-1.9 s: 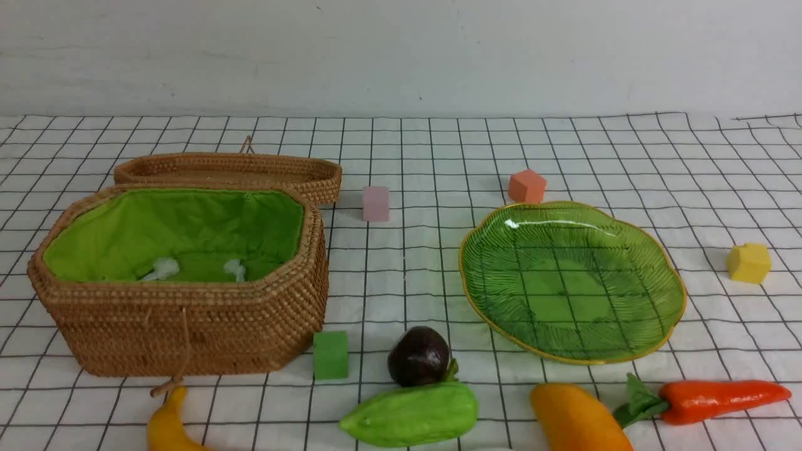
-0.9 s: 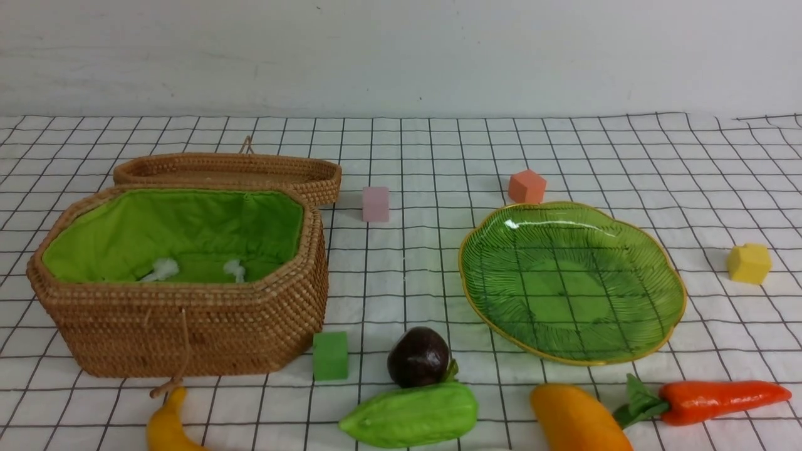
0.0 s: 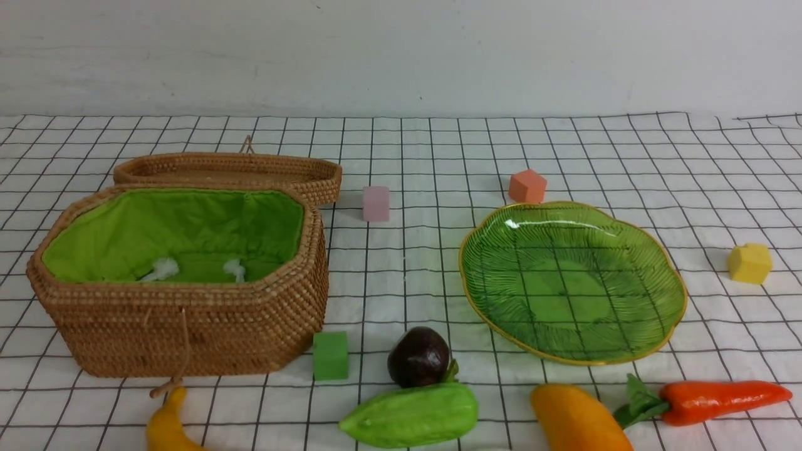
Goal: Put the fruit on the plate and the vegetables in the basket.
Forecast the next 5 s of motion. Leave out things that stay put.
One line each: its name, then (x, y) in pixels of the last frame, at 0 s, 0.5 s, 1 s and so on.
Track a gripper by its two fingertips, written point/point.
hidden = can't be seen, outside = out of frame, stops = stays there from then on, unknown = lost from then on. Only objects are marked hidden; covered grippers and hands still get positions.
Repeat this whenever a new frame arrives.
yellow banana: (183, 440) (183, 440) (183, 440) (182, 440) (179, 442) (166, 443) (114, 404) (179, 362) (335, 335) (491, 307) (533, 301)
robot's left gripper: outside outside outside outside/(142, 420) outside/(199, 416) outside/(179, 431) outside/(129, 437) (166, 176)/(202, 166) (474, 185)/(505, 191) (476, 223)/(507, 225) (442, 143)/(513, 150)

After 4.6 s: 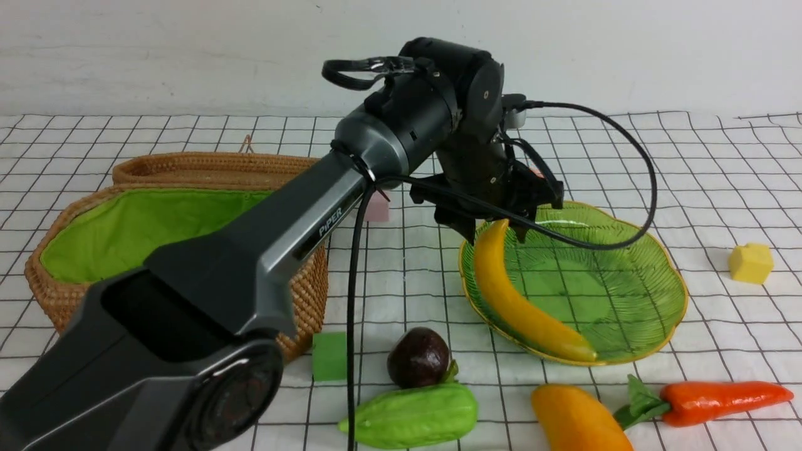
yellow banana: (523, 302) (536, 301) (549, 299) (563, 298) stops
white radish with green leaves: hidden hidden hidden hidden (388, 276) (143, 163) (168, 258) (160, 279) hidden (160, 279) (160, 279)
dark purple mangosteen: (421, 358) hidden hidden hidden (421, 358) (421, 358) (421, 358) (421, 358) (429, 344) (479, 270) (501, 274)
robot's left gripper: (473, 221)/(515, 223) (411, 156)/(483, 168) (404, 400)/(458, 450) outside (416, 276)/(467, 316) (130, 120)/(188, 139) (168, 184)/(243, 198) (388, 302)/(450, 325) (400, 334)/(444, 351) (461, 207)/(512, 214) (469, 249)/(525, 255)

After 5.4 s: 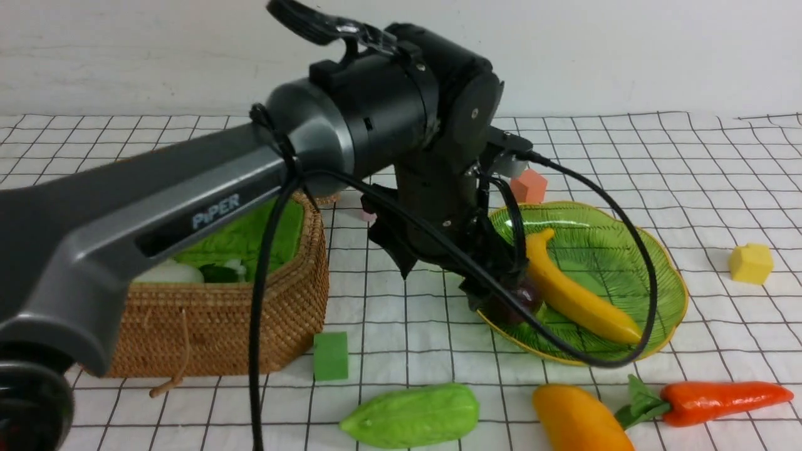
green gourd: (412, 415) (413, 410) (384, 337) (164, 99) (202, 241) (237, 263) stops
robot's left gripper: (421, 255)/(479, 287) (386, 391)/(429, 431) (406, 333)/(446, 364) (121, 128)/(177, 138) (151, 197)/(222, 206) (107, 188)/(124, 186) outside outside outside outside outside

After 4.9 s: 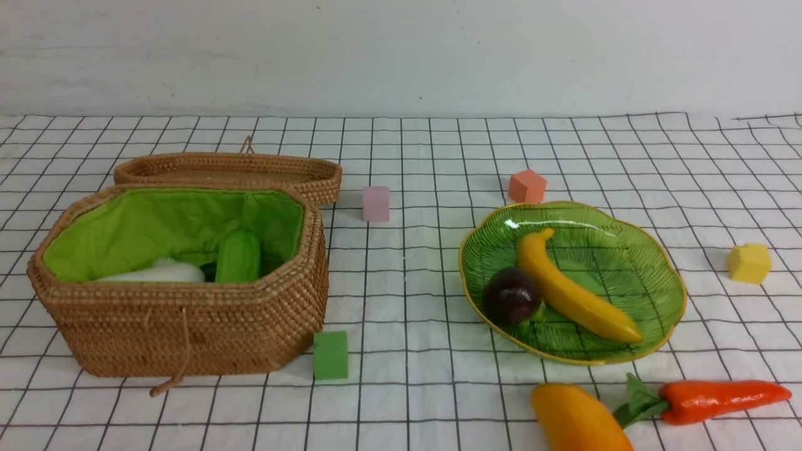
orange carrot with green leaves: (704, 401) (704, 401) (704, 401) (704, 401) (704, 401) (704, 401) (712, 396) (687, 246) (418, 95) (248, 168) (235, 222)
robot's right gripper: outside outside outside outside outside (741, 315)/(782, 355) (692, 342)/(724, 395) (751, 191)/(769, 220) outside (192, 13)/(241, 13) (412, 57)/(483, 36)

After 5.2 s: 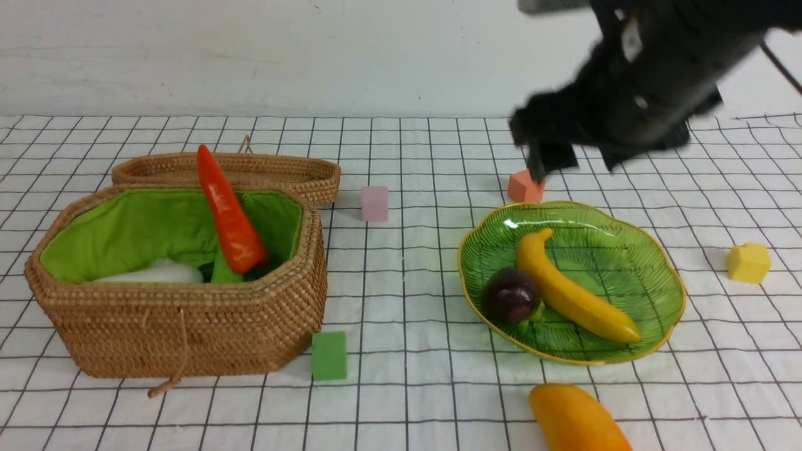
orange-yellow mango: (583, 427) (578, 427) (580, 332) (637, 222) (623, 276) (618, 269) stops
robot's right gripper: (525, 147)/(591, 138) (529, 432)/(589, 421) (526, 327)/(584, 320) (598, 190)/(650, 203) (626, 191)/(680, 203) outside outside outside outside stops

